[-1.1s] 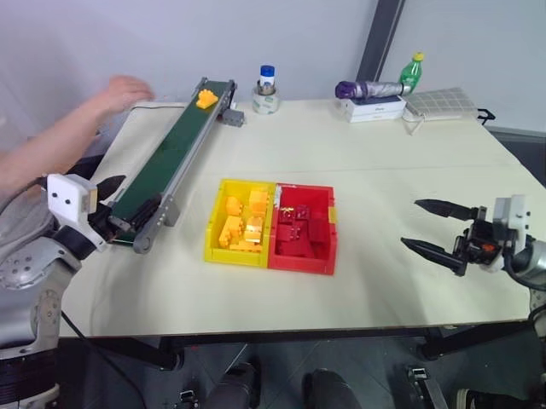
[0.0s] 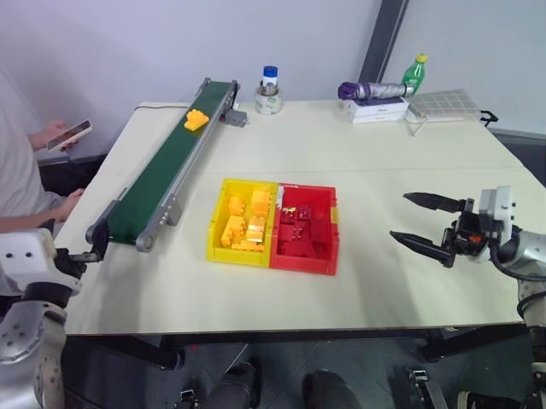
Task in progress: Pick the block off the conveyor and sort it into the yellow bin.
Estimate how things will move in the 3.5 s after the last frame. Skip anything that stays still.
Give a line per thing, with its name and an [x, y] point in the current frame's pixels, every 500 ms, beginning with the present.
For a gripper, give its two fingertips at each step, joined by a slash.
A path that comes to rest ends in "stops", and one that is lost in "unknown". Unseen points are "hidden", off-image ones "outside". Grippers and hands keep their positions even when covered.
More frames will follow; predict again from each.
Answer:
yellow toy block: [196, 120] [187, 132] [179, 143] [169, 158] [158, 173] [147, 183] [159, 174] [223, 180]
left gripper: [54, 219]/[106, 220] [59, 215]/[110, 218] [58, 209]/[108, 210] [82, 195]/[126, 201] [112, 181]/[149, 192] [137, 168]/[165, 180] [159, 159]/[175, 168] [227, 166]/[240, 176]

